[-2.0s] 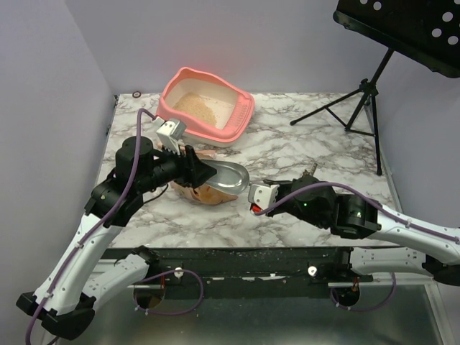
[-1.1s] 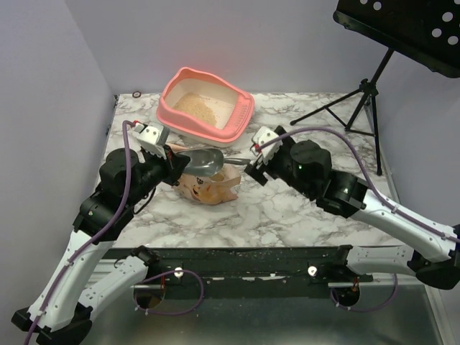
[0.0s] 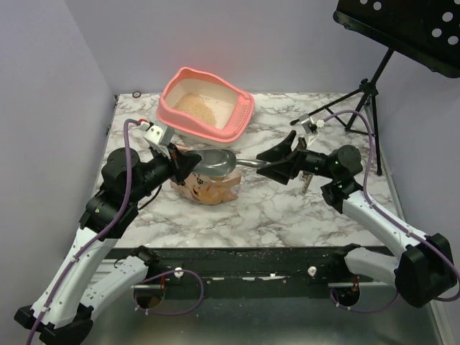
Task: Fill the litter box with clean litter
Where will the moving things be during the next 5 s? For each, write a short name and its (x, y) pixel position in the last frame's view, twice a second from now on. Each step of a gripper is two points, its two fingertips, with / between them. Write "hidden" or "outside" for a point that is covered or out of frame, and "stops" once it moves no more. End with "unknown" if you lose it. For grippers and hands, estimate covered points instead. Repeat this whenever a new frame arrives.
metal scoop: (219, 162) (226, 159) (230, 158) (229, 160) (227, 162) (233, 153) (242, 147) (254, 158) (258, 166) (259, 172) (252, 174)
robot's left gripper: (201, 155)/(201, 155) (208, 151)/(208, 151) (212, 151)/(212, 151) (212, 154)/(212, 154) (210, 156)/(210, 156) (202, 147)/(213, 153) (179, 133)/(197, 146) (182, 126)/(197, 151) (192, 140)/(201, 165) (190, 142)/(198, 164) (193, 168)/(193, 168)
robot's right gripper: (257, 168)/(257, 156) (259, 172)/(255, 159) (259, 170)/(255, 160) (256, 165)/(253, 159) (254, 163)/(253, 162) (258, 163)/(257, 160) (272, 152)/(274, 149) (282, 170)/(284, 167) (286, 178)/(289, 175) (283, 180)/(285, 177) (279, 172)/(282, 170)

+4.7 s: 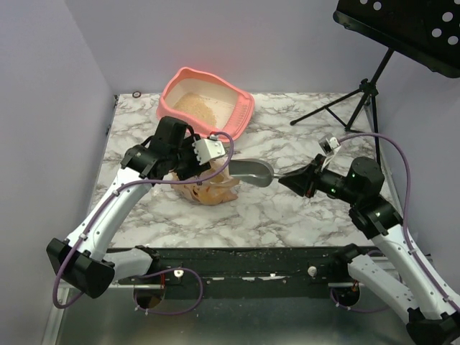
metal scoop: (256, 172) (249, 175) (239, 177) (231, 179) (229, 181) (227, 182) (225, 184) (223, 184) (222, 185) (224, 186) (229, 188)
tan litter bag: (206, 183) (207, 187) (210, 191) (213, 194) stops
robot's left gripper: (191, 154)/(196, 169) (194, 172)/(194, 172) (192, 173)/(192, 173) (200, 181)/(200, 181) (200, 182)/(200, 182) (201, 182)/(201, 182) (201, 179)/(201, 179) (199, 179)/(199, 179) (200, 180)/(200, 180) (202, 183)/(202, 183) (208, 183)/(208, 183)
robot's right gripper: (280, 178)/(283, 175) (276, 170)/(278, 168) (261, 176)/(264, 174) (250, 170)/(254, 168) (241, 170)/(245, 168) (238, 171)/(242, 168) (231, 175)/(235, 172) (230, 178)/(234, 176) (234, 181)/(237, 180) (236, 183)/(239, 183) (245, 183)/(247, 183)

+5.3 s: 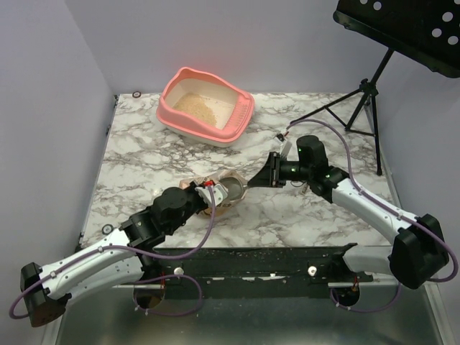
metal scoop: (231, 188) (239, 188) (243, 193) (250, 194) (254, 191) (256, 182) (256, 158) (249, 115) (234, 96) (225, 104) (225, 111)
robot's left gripper: (211, 183)/(211, 183) (220, 183)/(220, 183) (221, 185)/(221, 185) (222, 186)/(222, 186) (215, 180)/(215, 180) (207, 176)/(207, 176) (201, 174)/(201, 174) stops
robot's right gripper: (249, 183)/(251, 183) (262, 181)/(264, 183) (268, 190)/(269, 191) (274, 193)/(274, 195) (279, 192)/(279, 193) (283, 182)/(283, 183) (286, 159)/(286, 161) (267, 116)/(268, 119) (247, 98)/(250, 100) (232, 105)/(236, 105) (233, 112)/(237, 112)

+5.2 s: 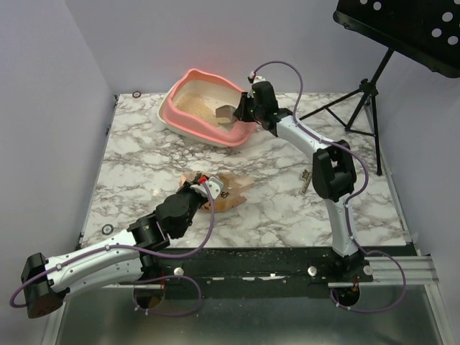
metal scoop: (229, 114) (239, 118) (255, 125) (256, 126) (252, 117) (247, 107) (228, 102) (215, 99) (217, 104) (240, 106) (264, 118)
pink and white litter box: (208, 109) (217, 112) (232, 119) (235, 120) (235, 120) (235, 120) (235, 120) (232, 117) stops
robot's right gripper: (237, 114)/(240, 114) (245, 118)/(249, 118) (263, 126)/(267, 126) (263, 126)/(267, 126) (263, 112)/(267, 111) (253, 106)/(257, 105) (233, 103)/(237, 103) (222, 97)/(226, 97) (222, 101)/(225, 101) (247, 108)/(251, 107) (278, 122)/(282, 121)

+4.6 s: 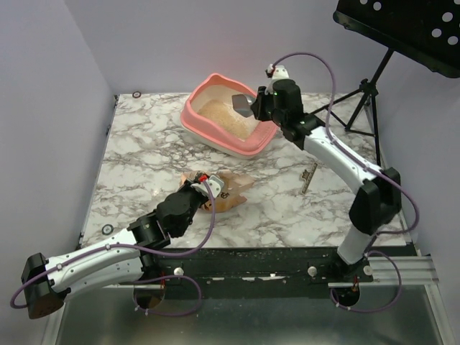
metal scoop: (246, 106) (263, 125) (260, 159) (252, 182) (236, 181) (229, 183) (225, 187) (223, 188) (226, 189) (231, 191) (235, 191)
robot's right gripper: (252, 106)/(257, 106) (281, 133)/(285, 132) (282, 175)/(285, 172) (271, 181)/(274, 177) (250, 173)/(253, 170) (237, 179)/(240, 177) (231, 185)/(234, 184) (232, 186)/(235, 186) (242, 185)/(244, 186) (251, 191)/(252, 194) (253, 192)/(253, 195)

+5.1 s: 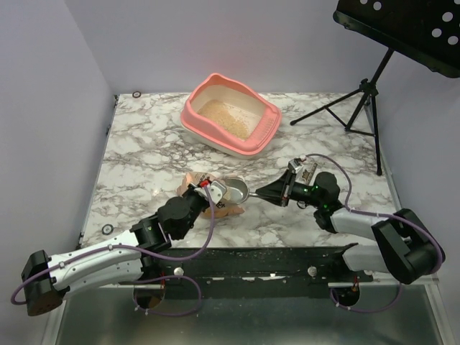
metal scoop: (236, 191) (241, 194) (247, 201) (251, 198) (252, 196) (253, 181) (244, 127) (236, 100) (245, 111) (251, 108) (244, 105)
robot's left gripper: (210, 178)/(210, 178) (215, 181)/(215, 181) (219, 184)/(219, 184) (215, 182)/(215, 182) (203, 180)/(203, 180) (199, 179)/(199, 179) stops
robot's right gripper: (256, 192)/(256, 194) (264, 193)/(264, 195) (270, 202)/(270, 204) (274, 200)/(274, 202) (278, 200)/(278, 202) (281, 189)/(280, 192) (271, 134)/(270, 137) (257, 100)/(258, 103) (258, 112)/(261, 114) (262, 107)/(266, 107) (250, 105)/(254, 103)

